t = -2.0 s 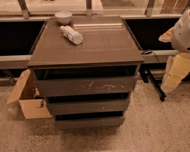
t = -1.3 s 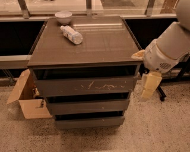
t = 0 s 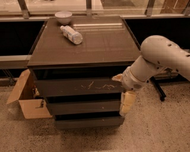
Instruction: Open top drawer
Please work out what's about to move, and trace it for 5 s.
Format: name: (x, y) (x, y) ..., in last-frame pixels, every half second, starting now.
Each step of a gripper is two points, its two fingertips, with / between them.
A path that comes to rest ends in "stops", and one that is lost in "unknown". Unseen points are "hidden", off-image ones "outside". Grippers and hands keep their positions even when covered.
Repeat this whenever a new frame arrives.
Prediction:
gray drawer with scratched front: (86, 81) (86, 81) (86, 81) (86, 81) (86, 82) (86, 84) stops
robot gripper with yellow fingers: (112, 79)/(122, 115) (112, 74)/(122, 109) (112, 70)/(121, 102) (111, 73)/(118, 100) (110, 76)/(116, 96) (111, 79)/(113, 90) (110, 80)/(112, 89) (110, 80)/(112, 89) (110, 80)/(114, 94) (111, 77)/(118, 102) (110, 73)/(120, 105)

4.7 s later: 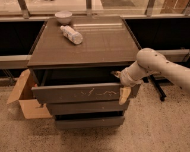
gray drawer with scratched front: (86, 85) (86, 85) (86, 85) (86, 88) (86, 91) (86, 93) (86, 93) (86, 92) (86, 92) (86, 93) (86, 94)
robot gripper with yellow fingers: (111, 73)/(121, 104) (110, 75)/(120, 106) (110, 81)/(121, 109) (111, 85)/(117, 105) (112, 91)/(115, 98) (113, 95)/(116, 102) (113, 94)/(115, 101) (113, 92)/(120, 106) (112, 86)/(131, 117) (113, 92)/(132, 121) (115, 96)/(127, 120)

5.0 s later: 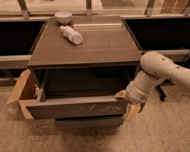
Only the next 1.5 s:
gray drawer with scratched front: (86, 94) (86, 97) (86, 100) (86, 102)
robot gripper with yellow fingers: (115, 96)/(127, 120) (119, 97)/(130, 119) (124, 98)/(133, 117) (127, 99)/(135, 116)

